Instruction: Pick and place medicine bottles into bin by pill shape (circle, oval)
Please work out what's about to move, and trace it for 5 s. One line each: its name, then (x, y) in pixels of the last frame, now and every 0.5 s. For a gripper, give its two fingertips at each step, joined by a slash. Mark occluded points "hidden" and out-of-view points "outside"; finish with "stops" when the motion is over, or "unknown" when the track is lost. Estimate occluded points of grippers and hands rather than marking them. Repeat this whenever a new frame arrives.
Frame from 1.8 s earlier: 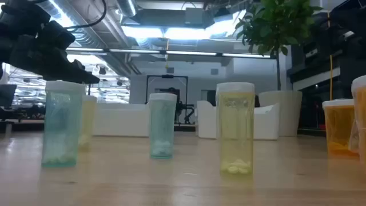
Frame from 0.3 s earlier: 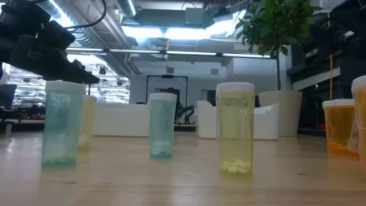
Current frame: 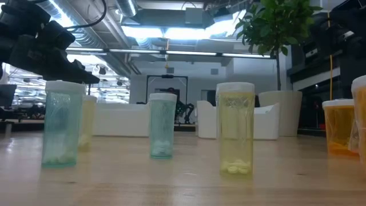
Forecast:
left gripper: (96, 81)/(100, 80) (96, 81)/(100, 80) (96, 81)/(100, 80) (96, 81)/(100, 80) (96, 81)/(100, 80) (96, 81)/(100, 80) (96, 81)/(100, 80) (96, 81)/(100, 79) (82, 81)/(86, 80) (67, 79)/(72, 78) (59, 76)/(64, 74)
right gripper: (302, 45)/(305, 47) (294, 41)/(298, 44) (299, 38)/(303, 41) (314, 35)/(318, 37) (318, 24)/(322, 25) (319, 21)/(324, 22) (323, 13)/(328, 14) outside outside outside outside

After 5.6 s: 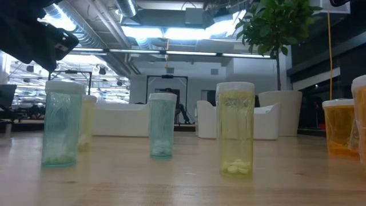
short wide orange pill bottle: (343, 128) (343, 128) (343, 128) (343, 128) (343, 128) (343, 128) (343, 128) (335, 127) (325, 127) (312, 120) (293, 106)
right gripper: outside outside (343, 37)/(364, 37) (338, 60)/(364, 60) (340, 87)/(365, 88) (344, 106)/(365, 107) (340, 115)/(365, 117) (330, 117)/(359, 120) (318, 118)/(351, 121) (304, 113)/(336, 113) (284, 97)/(311, 92)

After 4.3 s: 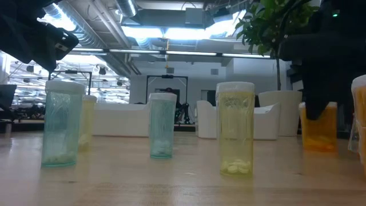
short wide orange pill bottle: (319, 126) (300, 112) (274, 95) (229, 78) hidden hidden hidden hidden hidden hidden hidden
right gripper: (312, 119)/(347, 122) (292, 103)/(321, 101) (265, 87)/(288, 81) (223, 80)/(239, 78) (226, 105)/(242, 105) (227, 113)/(248, 113) (221, 105)/(249, 105) (218, 96)/(247, 96) outside outside outside

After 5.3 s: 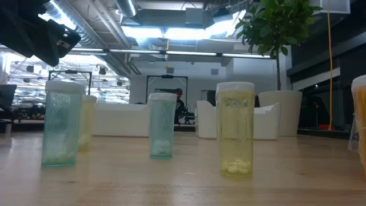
slim orange pill bottle: hidden hidden hidden hidden (239, 75) (259, 93) (260, 106) hidden hidden hidden hidden
right gripper: outside outside outside outside (236, 69)/(255, 72) (252, 85)/(266, 84) (253, 99)/(266, 97) (250, 102)/(264, 102) (249, 102)/(264, 103) (231, 97)/(252, 99) (225, 102)/(250, 103)

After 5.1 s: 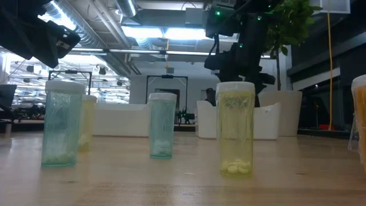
short wide orange pill bottle: hidden hidden hidden hidden hidden hidden hidden (241, 64) (259, 67) (285, 87) (302, 104)
right gripper: (225, 103)/(250, 105) (224, 108)/(248, 109) (223, 112)/(246, 114) (222, 117)/(243, 119) (223, 122)/(241, 123) (224, 120)/(236, 121) (222, 99)/(235, 98) (229, 64)/(241, 60) (247, 61)/(256, 57) (272, 77)/(279, 74) (291, 93)/(297, 91)

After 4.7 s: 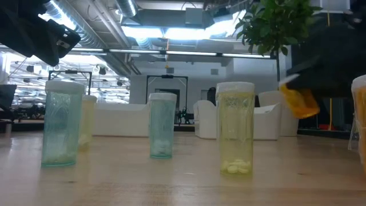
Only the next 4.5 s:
short wide orange pill bottle: (299, 97) (304, 108) (308, 117) (310, 122) (311, 126) stops
right gripper: (287, 86)/(293, 84) (294, 98)/(300, 95) (298, 106)/(305, 104) (299, 110)/(305, 106) (302, 108)/(302, 103) (300, 91)/(294, 85) (299, 55)/(292, 50) (293, 17)/(286, 13) (268, 19)/(260, 13) (297, 43)/(274, 14)

